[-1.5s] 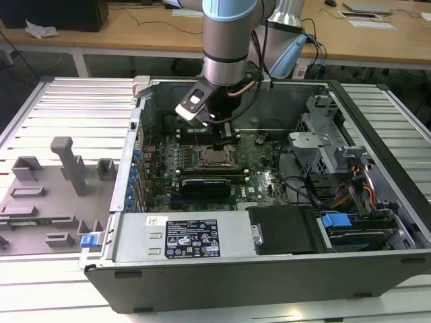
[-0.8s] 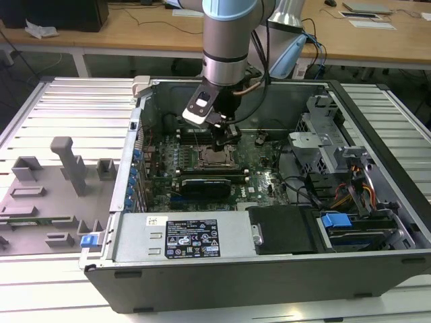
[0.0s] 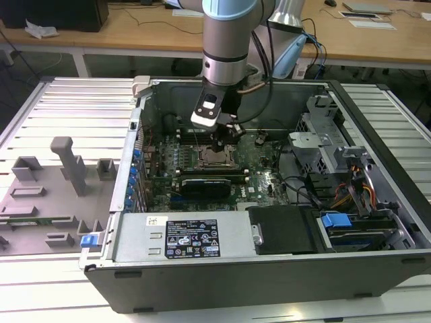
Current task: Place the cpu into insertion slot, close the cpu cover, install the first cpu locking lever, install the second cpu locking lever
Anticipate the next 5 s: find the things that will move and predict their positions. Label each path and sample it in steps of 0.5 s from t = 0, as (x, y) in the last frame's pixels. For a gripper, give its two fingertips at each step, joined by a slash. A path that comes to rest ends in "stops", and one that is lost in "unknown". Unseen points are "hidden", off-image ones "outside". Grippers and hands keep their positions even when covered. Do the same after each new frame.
gripper: (218, 150)/(218, 150) (218, 151)/(218, 151) (219, 151)/(218, 151) (219, 151)/(218, 151) (219, 151)/(219, 151) (219, 151)/(219, 151) (219, 151)/(219, 151) (220, 151)/(220, 151) (216, 153)/(216, 153) (210, 155)/(210, 155) (209, 155)/(209, 155)

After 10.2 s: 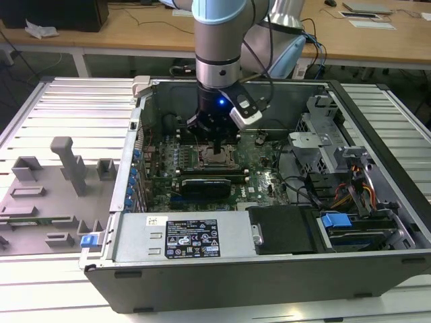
gripper: (217, 151)/(217, 151) (218, 148)/(218, 148) (219, 145)/(218, 145) (219, 145)/(218, 145) (219, 145)/(218, 145) (219, 145)/(218, 145) (217, 145)/(217, 145) (215, 145)/(214, 145) (213, 144)/(213, 144) (214, 141)/(213, 141) (208, 140)/(208, 140)

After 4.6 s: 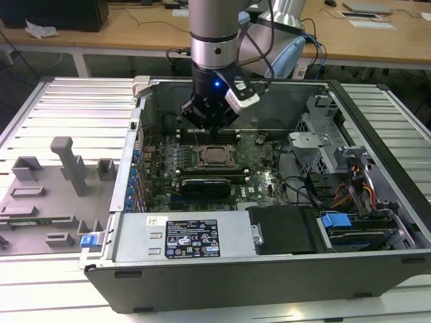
second metal cpu locking lever: (196, 137) (196, 137) (196, 137) (196, 137) (196, 137) (196, 137) (196, 137) (197, 137) (202, 138) (209, 139) (212, 139)
gripper: (213, 141)/(213, 141) (207, 140)/(206, 140) (201, 140)/(201, 140) (196, 139)/(195, 139) (192, 138)/(192, 138) (188, 135)/(187, 135) (187, 130)/(186, 130) (190, 129)/(190, 129) (200, 129)/(200, 129) (212, 130)/(211, 130) (216, 130)/(215, 130)

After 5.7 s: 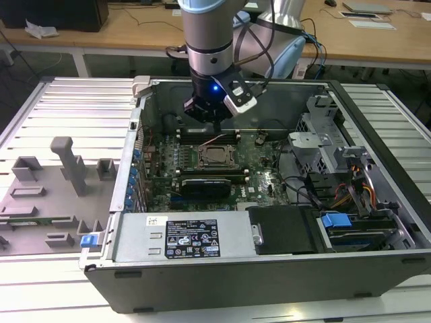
gripper: (217, 131)/(217, 131) (216, 131)/(216, 131) (216, 134)/(216, 134) (216, 137)/(216, 137) (217, 137)/(217, 138) stops

